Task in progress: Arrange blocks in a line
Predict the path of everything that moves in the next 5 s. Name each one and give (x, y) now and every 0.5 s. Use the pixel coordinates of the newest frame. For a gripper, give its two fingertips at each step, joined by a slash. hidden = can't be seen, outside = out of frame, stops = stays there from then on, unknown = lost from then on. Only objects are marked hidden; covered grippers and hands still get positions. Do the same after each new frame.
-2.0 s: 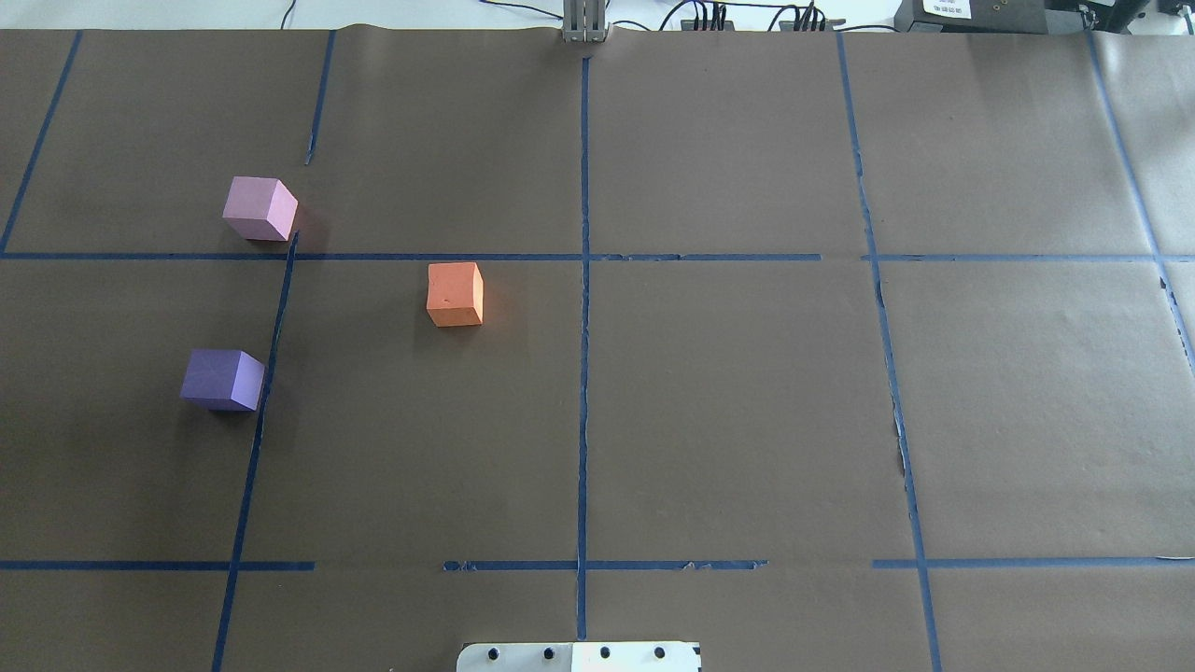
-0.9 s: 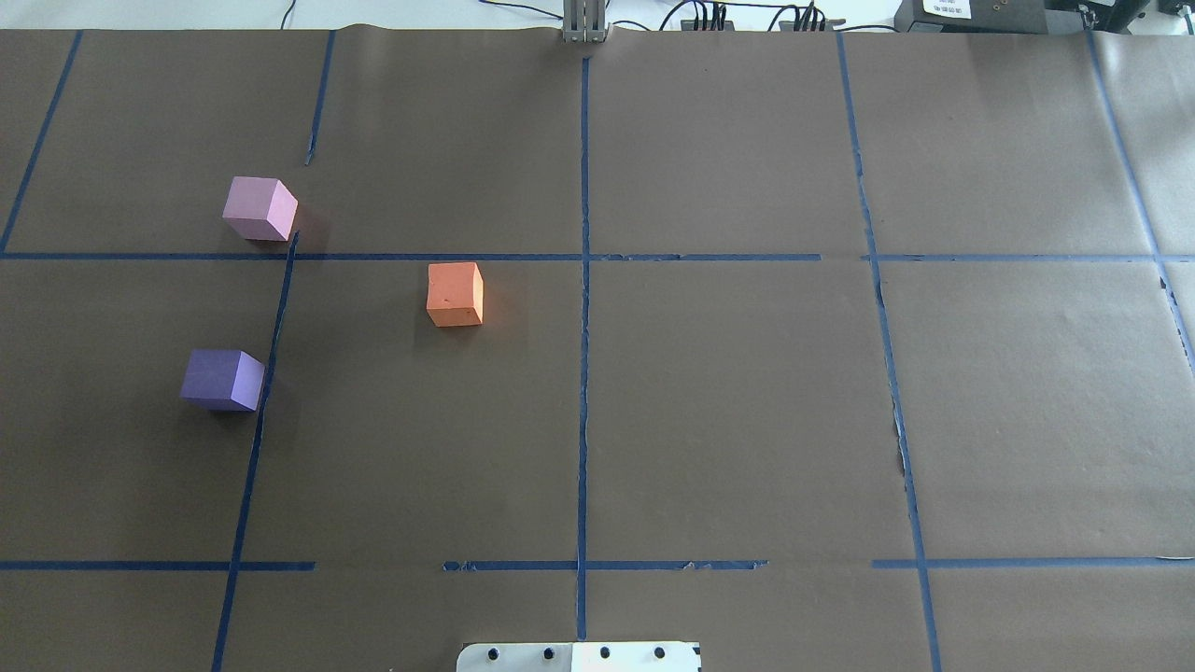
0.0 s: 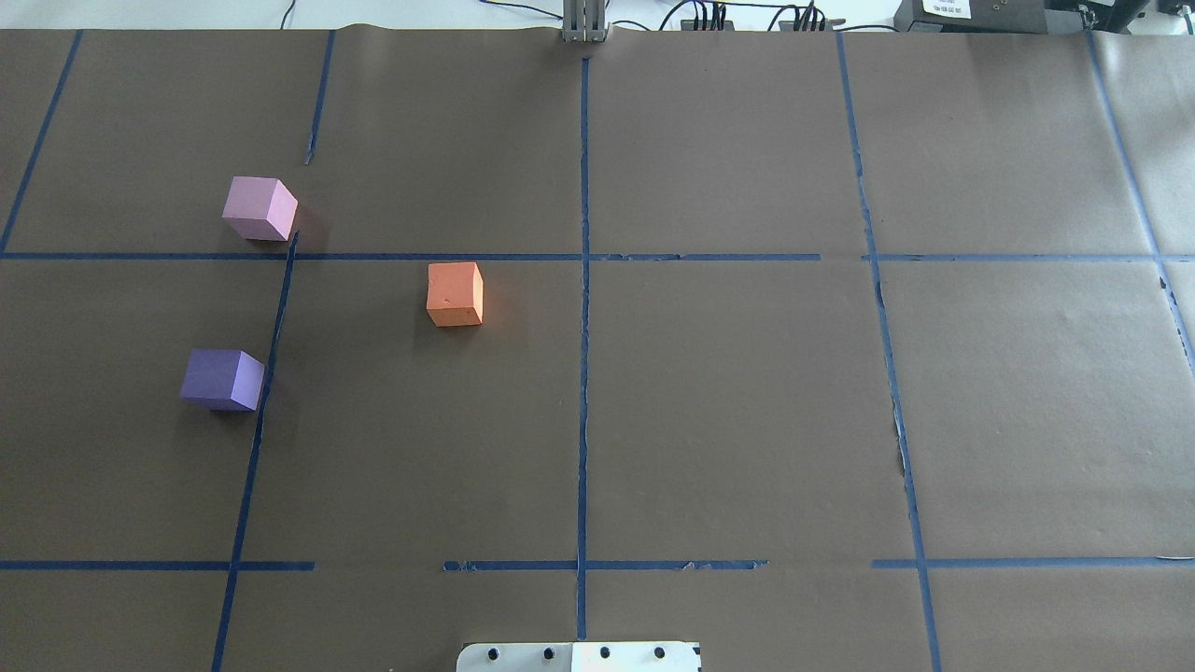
orange block: (454, 293) (454, 293) (454, 293) (454, 293) (454, 293) (454, 293) (454, 293) (454, 293) (440, 290) (426, 286) (332, 265)
robot's left gripper: outside (98, 124)/(190, 134) (278, 216)/(363, 222) (343, 252)/(422, 254) (400, 279)/(473, 277) (416, 287)/(485, 283) (422, 300)/(489, 299) (426, 300)/(492, 296) (442, 292)/(481, 290) (420, 283)/(460, 282) (315, 264)/(356, 266)

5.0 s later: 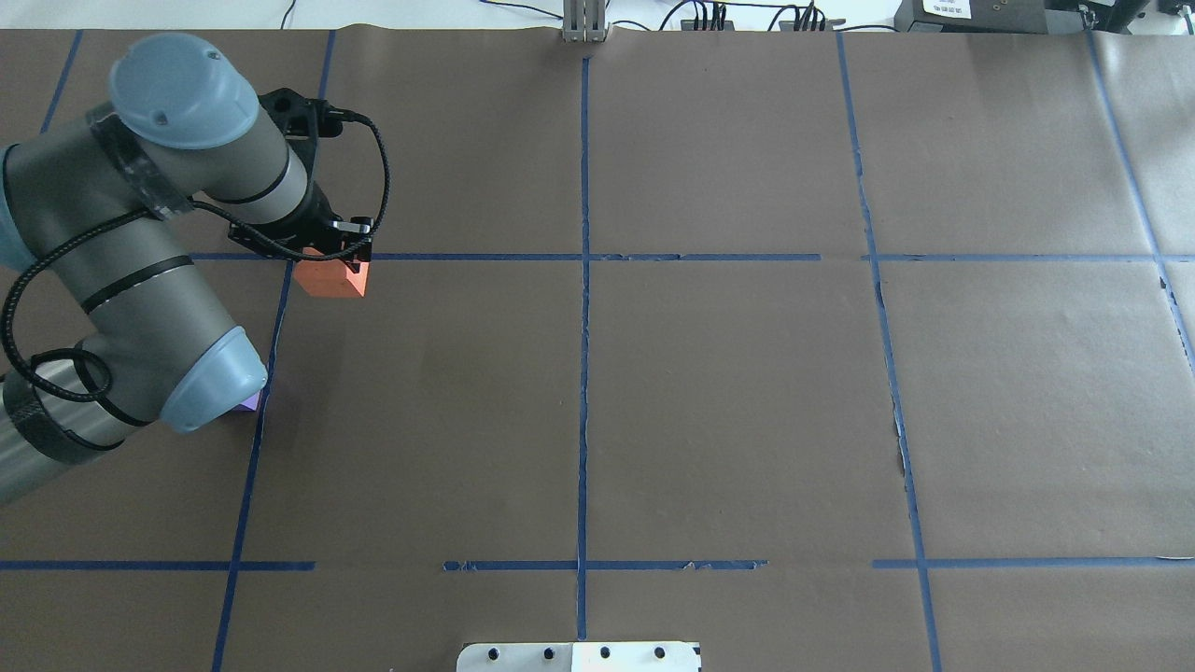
orange block: (332, 265) (277, 246) (256, 257) (239, 266) (230, 276) (230, 284) (232, 289) (236, 297) stops
robot's left gripper: (315, 264)/(356, 266) (257, 243)/(297, 247) (242, 262)/(281, 266) (220, 265)/(259, 268) (211, 277)/(250, 279) (210, 283)/(248, 285) (216, 290)/(253, 292) (206, 290)/(261, 292) (200, 284)/(269, 288) (167, 211)/(241, 218) outside/(58, 125)

